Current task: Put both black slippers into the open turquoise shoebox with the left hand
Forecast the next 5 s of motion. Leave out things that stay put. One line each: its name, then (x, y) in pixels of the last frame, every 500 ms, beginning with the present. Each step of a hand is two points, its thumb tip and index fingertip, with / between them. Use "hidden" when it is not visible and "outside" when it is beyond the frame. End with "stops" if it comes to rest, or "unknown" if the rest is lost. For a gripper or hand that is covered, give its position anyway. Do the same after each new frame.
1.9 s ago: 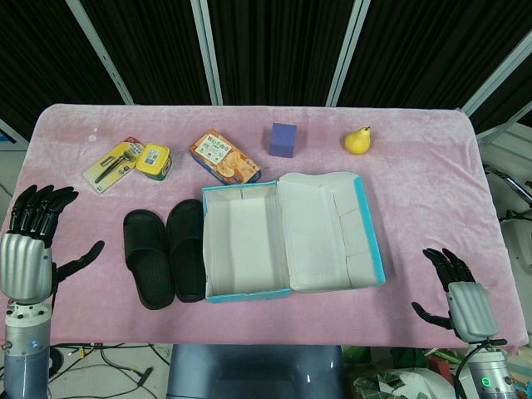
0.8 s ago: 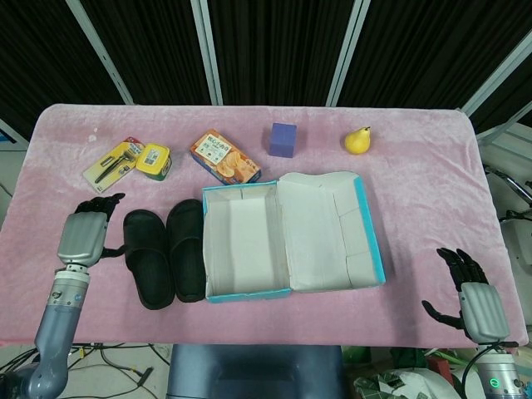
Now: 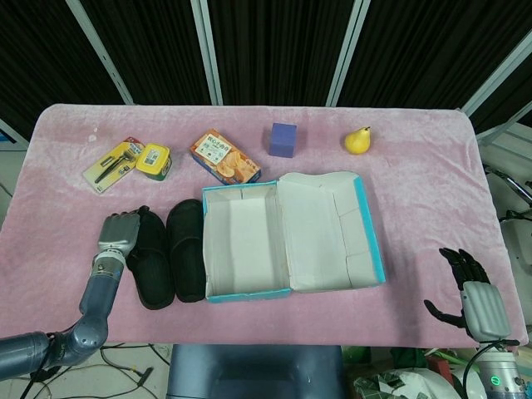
black slipper: (149, 259) (147, 260) (144, 260) (148, 261) (161, 252) (204, 230) (237, 212) (258, 213) (266, 228) (267, 236) (268, 244)
left robot hand: (140, 249)/(148, 208) (132, 253)/(134, 211) (126, 258)/(126, 209) (136, 250)/(142, 215) (150, 241)/(158, 207) (188, 221)/(198, 183) (219, 209)/(230, 168) (243, 216)/(254, 174) (251, 230)/(263, 190) (253, 234)/(264, 196) (254, 238)/(265, 203)
right robot hand: (425, 301)/(440, 249) (422, 300)/(437, 249) (421, 301)/(436, 249) (423, 302)/(439, 250) (426, 303)/(442, 251) (431, 305)/(447, 253) (435, 307)/(453, 255) stops

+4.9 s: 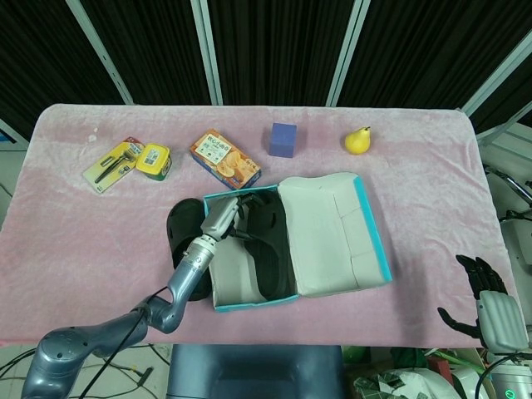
left robot hand: (254, 238)/(264, 203) (256, 239)/(268, 204) (261, 239)/(266, 195) (263, 240)/(266, 190) (264, 235)/(264, 190) (270, 227)/(265, 193) (282, 238)/(275, 204) (280, 244)/(273, 208) (275, 248)/(268, 209) (255, 243)/(256, 193) (202, 239)/(206, 184)

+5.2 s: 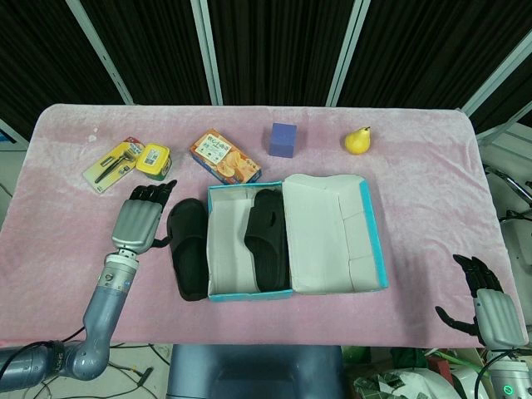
black slipper: (189, 249) (189, 249) (190, 248) (191, 248) (192, 248) (191, 254) (174, 249) (203, 237) (227, 225) (239, 230) (239, 239)
left robot hand: (171, 238)/(175, 181) (167, 248)/(169, 195) (177, 248)/(181, 202) (181, 247)/(186, 204) (185, 241)/(189, 204) (183, 244)/(188, 209) (162, 239)/(169, 204) (195, 231)/(201, 186) (217, 225)/(226, 176) (228, 234)/(239, 185) (228, 243)/(238, 195)

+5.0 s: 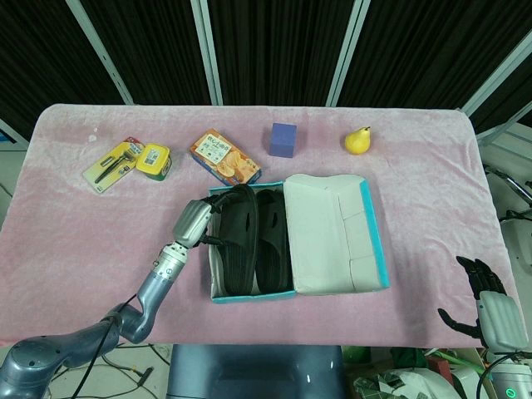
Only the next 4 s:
left robot hand: (228, 243)/(238, 195) (228, 245)/(235, 199) (230, 247)/(237, 193) (238, 238)/(237, 193) (242, 233)/(236, 193) (250, 237)/(235, 192) (253, 240)/(238, 202) (227, 239)/(216, 194) (140, 264)/(130, 211)

